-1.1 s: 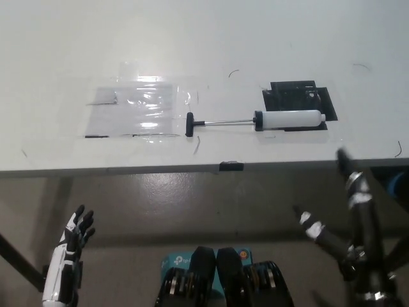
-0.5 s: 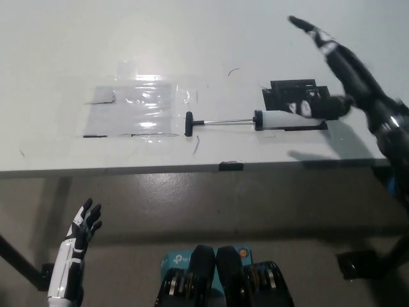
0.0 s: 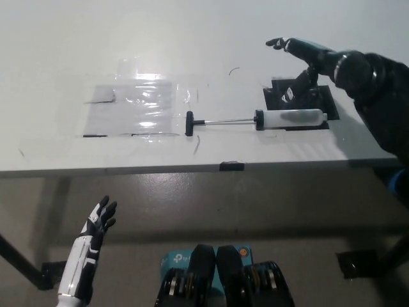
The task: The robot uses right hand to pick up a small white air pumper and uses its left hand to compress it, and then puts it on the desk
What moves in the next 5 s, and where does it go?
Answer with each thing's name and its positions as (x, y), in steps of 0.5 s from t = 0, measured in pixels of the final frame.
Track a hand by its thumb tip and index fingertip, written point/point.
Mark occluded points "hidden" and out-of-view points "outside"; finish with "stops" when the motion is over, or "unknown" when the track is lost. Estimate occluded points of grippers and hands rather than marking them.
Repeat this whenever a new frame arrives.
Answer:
small white air pump with black handle: (258, 120) (258, 120) (258, 120) (258, 120) (258, 120) (258, 109) (260, 94) (257, 105) (240, 129) (226, 146) (222, 160)
left robot hand: (100, 229)/(107, 196) (103, 230)/(109, 197) (105, 232)/(111, 199) (106, 233)/(111, 200) (106, 232)/(111, 197) (106, 230)/(110, 196) (104, 229)/(109, 194) (96, 222)/(101, 186) (87, 180)/(93, 144) (100, 125)/(105, 90) (121, 106)/(125, 69)
right robot hand: (281, 104)/(267, 44) (276, 117)/(262, 63) (283, 129)/(268, 78) (285, 139)/(267, 91) (282, 138)/(267, 97) (278, 125)/(266, 96) (279, 112)/(266, 84) (277, 123)/(263, 95) (264, 142)/(244, 117) (252, 156)/(228, 132) (249, 170)/(221, 146)

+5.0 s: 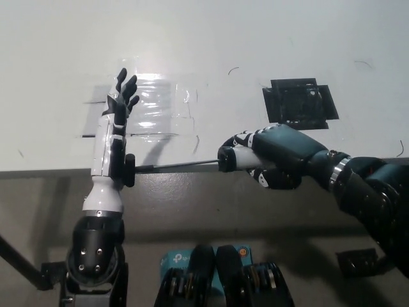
small white air pump with black handle: (222, 160) (221, 163) (217, 167) (222, 168) (265, 157) (312, 85) (295, 96) (283, 101) (281, 86) stops
left robot hand: (121, 106)/(125, 69) (130, 111)/(134, 76) (168, 124)/(164, 87) (187, 127)/(179, 90) (107, 145)/(104, 106) (70, 216)/(75, 173) (109, 258)/(108, 208) (110, 259)/(109, 208) (112, 255)/(110, 204) (116, 235)/(114, 186) (113, 217)/(114, 170)
right robot hand: (249, 170)/(221, 146) (245, 174)/(213, 146) (222, 180)/(198, 152) (217, 182)/(196, 155) (261, 173)/(234, 146) (309, 100)/(283, 66) (289, 110)/(272, 84) (286, 104)/(276, 56) (288, 83)/(293, 12) (271, 158)/(286, 67) (283, 187)/(331, 96)

